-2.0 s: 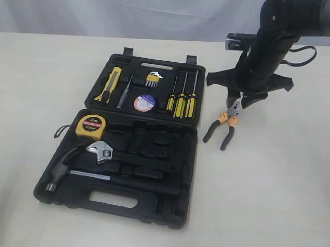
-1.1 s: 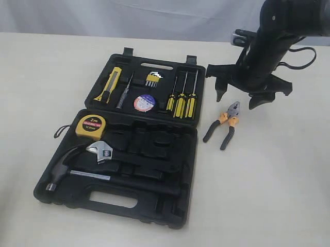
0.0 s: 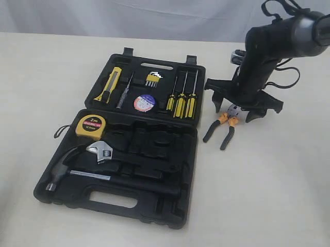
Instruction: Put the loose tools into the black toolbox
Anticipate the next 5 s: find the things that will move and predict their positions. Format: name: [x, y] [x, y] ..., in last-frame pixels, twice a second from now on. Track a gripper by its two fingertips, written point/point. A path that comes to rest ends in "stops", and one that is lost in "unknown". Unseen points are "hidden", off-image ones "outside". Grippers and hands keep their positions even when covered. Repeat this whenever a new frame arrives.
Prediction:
orange and black pliers: [225, 125] [225, 125] [228, 128] [222, 130] [215, 131] [178, 129] [161, 123] [161, 128] [155, 134] [152, 136] [150, 138]
robot's right gripper: [219, 110]/[247, 119] [224, 112]/[246, 118] [228, 113]/[242, 115] [234, 115]/[248, 111] [207, 111]/[216, 100] [148, 113]/[152, 97] [138, 117]/[139, 100] [131, 131]/[134, 116] [124, 133]/[128, 118] [122, 143]/[130, 113] [127, 134]/[136, 115]

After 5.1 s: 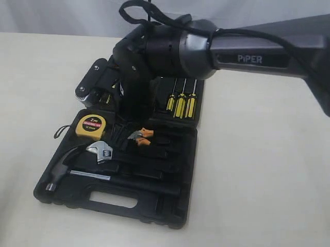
orange and black pliers: [150, 138] [150, 138] [151, 137] [151, 137] [151, 137] [151, 137] [151, 137] [151, 137] [151, 136] [159, 132] hidden
black toolbox: [127, 141] [128, 140] [129, 139] [129, 139] [129, 139] [129, 139] [129, 139] [129, 139] [129, 138] [138, 132] [152, 139]
robot's right gripper: [132, 125]/[134, 121] [138, 132]/[138, 132] [139, 127]/[139, 127] [72, 180]/[72, 180] [88, 224]/[88, 224] [91, 231]/[91, 231] [87, 242]/[102, 205] [96, 227]/[106, 194] [107, 209]/[116, 185] [122, 201]/[125, 189] [120, 207]/[124, 194]

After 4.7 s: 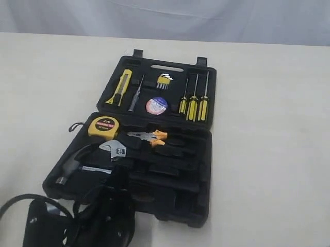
black toolbox: [139, 140] [161, 138] [179, 134] [180, 126] [183, 118] stops
robot's right gripper: [120, 206]/[123, 195] [123, 198]/[126, 186] [150, 126]/[154, 118] [178, 74]/[181, 69] [193, 75]/[194, 68] [184, 79]/[195, 47] [196, 39]/[216, 9] [243, 46]/[243, 46] [239, 157]/[239, 157] outside outside

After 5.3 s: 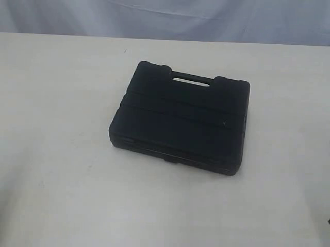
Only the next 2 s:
robot's right gripper: outside [325, 163]/[325, 163] stops

